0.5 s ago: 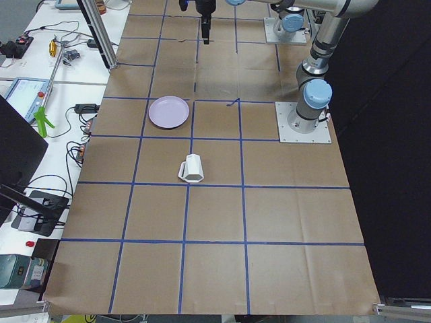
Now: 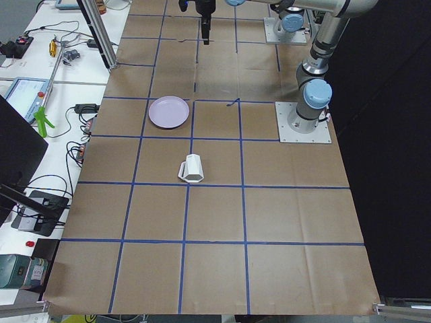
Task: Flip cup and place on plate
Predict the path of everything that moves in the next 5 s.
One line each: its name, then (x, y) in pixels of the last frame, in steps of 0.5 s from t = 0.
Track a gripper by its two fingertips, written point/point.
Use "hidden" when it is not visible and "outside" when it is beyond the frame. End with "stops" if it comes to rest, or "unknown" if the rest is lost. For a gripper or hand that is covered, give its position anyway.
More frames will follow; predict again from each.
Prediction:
black robot gripper: (206, 44)/(205, 38) (202, 66)/(200, 60) (198, 87)/(195, 82) (194, 118)/(189, 114) (192, 150)/(189, 144) (191, 179)/(189, 170) (190, 201)/(190, 191) (192, 191)/(193, 180) (194, 182)/(196, 169) (195, 175)/(197, 162) (195, 173)/(196, 160)

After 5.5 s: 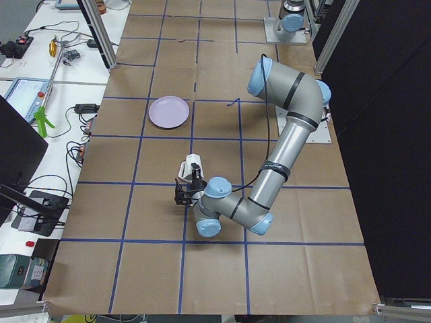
white faceted cup: (192, 168) (191, 162) (191, 156) (178, 138) (164, 120) (158, 108) (161, 105) (164, 102) (166, 104) stops
black robot gripper: (193, 167)/(194, 164) (193, 160)/(193, 157) (192, 154)/(193, 150) (179, 138)/(179, 135) (165, 122)/(165, 119) (159, 104)/(159, 101) (164, 99)/(164, 96) (168, 95)/(168, 92) (168, 98)/(166, 94) (170, 93)/(168, 88) (177, 79)/(175, 73)

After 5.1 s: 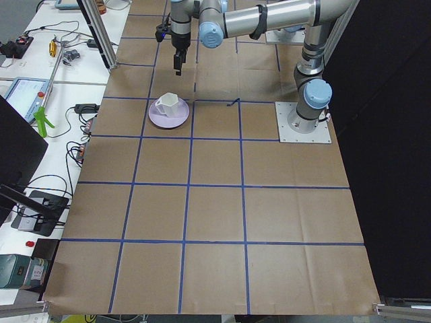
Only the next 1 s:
black robot gripper: (178, 75)/(176, 69) (190, 58)/(188, 52) (198, 46)/(197, 40)

